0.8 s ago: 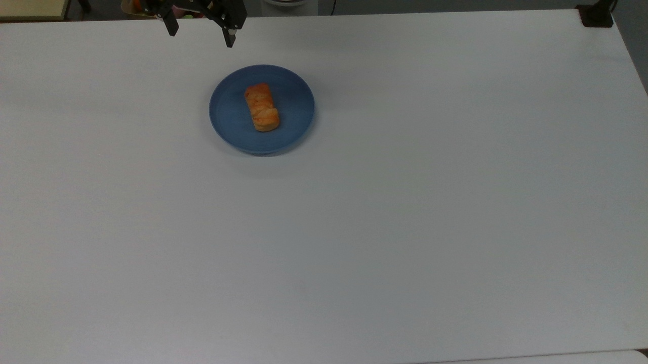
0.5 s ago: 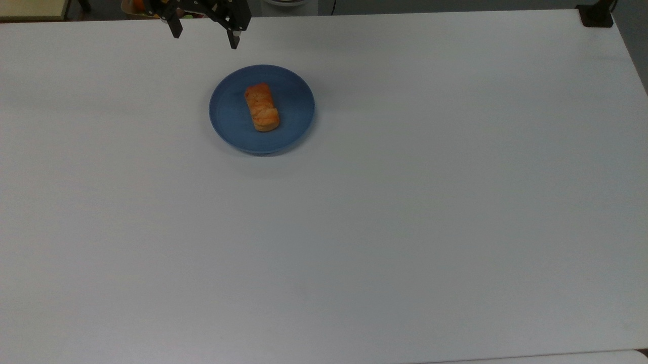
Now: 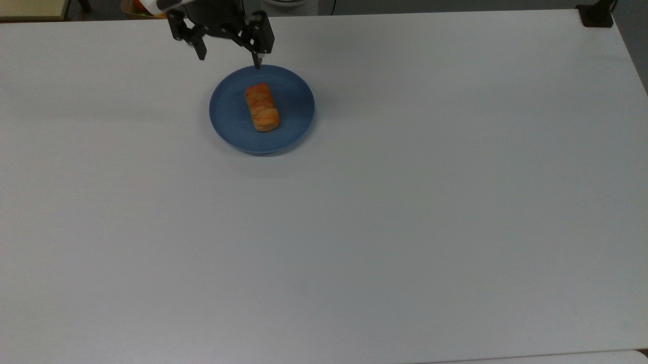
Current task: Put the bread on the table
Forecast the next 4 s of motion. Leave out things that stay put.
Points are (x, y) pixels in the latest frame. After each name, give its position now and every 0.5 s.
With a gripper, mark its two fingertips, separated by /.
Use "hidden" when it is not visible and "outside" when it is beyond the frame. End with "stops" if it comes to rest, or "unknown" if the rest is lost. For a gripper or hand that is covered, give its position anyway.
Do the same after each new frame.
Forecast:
golden bread roll: (262, 107) (262, 107) (264, 108) (263, 103) (233, 102) (172, 137) (117, 180) (99, 206) (100, 209)
gripper: (208, 58)/(258, 66) (240, 103)/(283, 108) (248, 114)/(281, 116) (256, 113)/(268, 113) (234, 100)/(243, 101) (168, 142)/(177, 144) (109, 191)/(116, 192) (82, 211)/(109, 219) (67, 215)/(114, 228)

